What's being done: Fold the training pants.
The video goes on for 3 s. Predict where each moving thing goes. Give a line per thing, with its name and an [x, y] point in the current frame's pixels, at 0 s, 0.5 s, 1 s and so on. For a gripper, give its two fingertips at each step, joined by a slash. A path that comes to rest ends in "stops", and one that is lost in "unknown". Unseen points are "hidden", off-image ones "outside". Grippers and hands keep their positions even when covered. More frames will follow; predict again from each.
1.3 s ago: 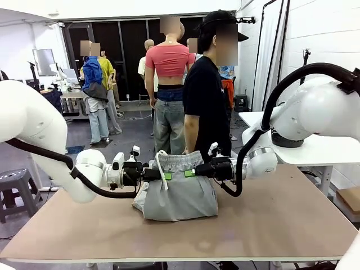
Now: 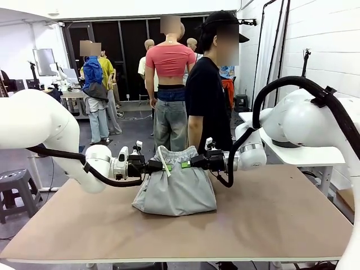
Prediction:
robot's left gripper: [172, 169]/[172, 170] [173, 167]/[173, 167] [173, 171]/[172, 171] [172, 174]/[172, 175] [170, 175]/[169, 178] [161, 170]/[159, 178] [144, 158]/[140, 168]
robot's right gripper: [181, 167]/[181, 166] [180, 165]/[180, 164] [179, 168]/[179, 167] [179, 172]/[179, 171] [184, 172]/[182, 168] [195, 172]/[190, 162] [207, 162]/[201, 151]

